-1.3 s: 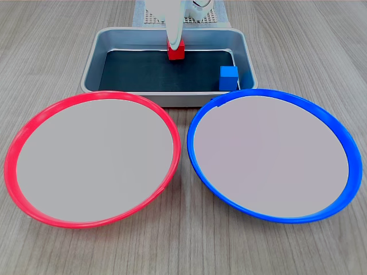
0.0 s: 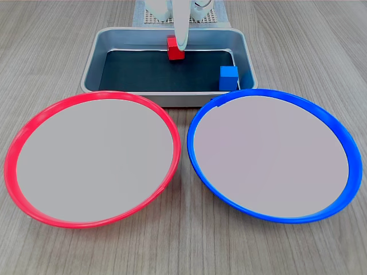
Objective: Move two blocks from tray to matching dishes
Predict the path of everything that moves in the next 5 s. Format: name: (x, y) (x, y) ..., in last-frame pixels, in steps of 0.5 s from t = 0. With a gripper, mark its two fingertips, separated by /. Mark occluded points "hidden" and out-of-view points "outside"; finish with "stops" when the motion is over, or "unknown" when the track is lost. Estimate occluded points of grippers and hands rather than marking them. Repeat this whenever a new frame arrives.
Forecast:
red cube: (175, 48) (175, 48) (175, 48) (175, 48) (175, 48) (177, 45) (179, 37) (182, 28) (139, 87) (102, 148) (92, 175)
blue cube: (228, 78) (228, 78) (229, 60) (247, 77) (272, 146) (271, 185) stops
white robot gripper: (181, 46)/(182, 49) (221, 48)/(216, 37) (227, 56)/(221, 43) (248, 89)/(238, 73) (251, 90)/(238, 79) (210, 28)/(202, 28) (204, 28)/(190, 27) (197, 28)/(179, 26) (146, 94)/(139, 82) outside outside

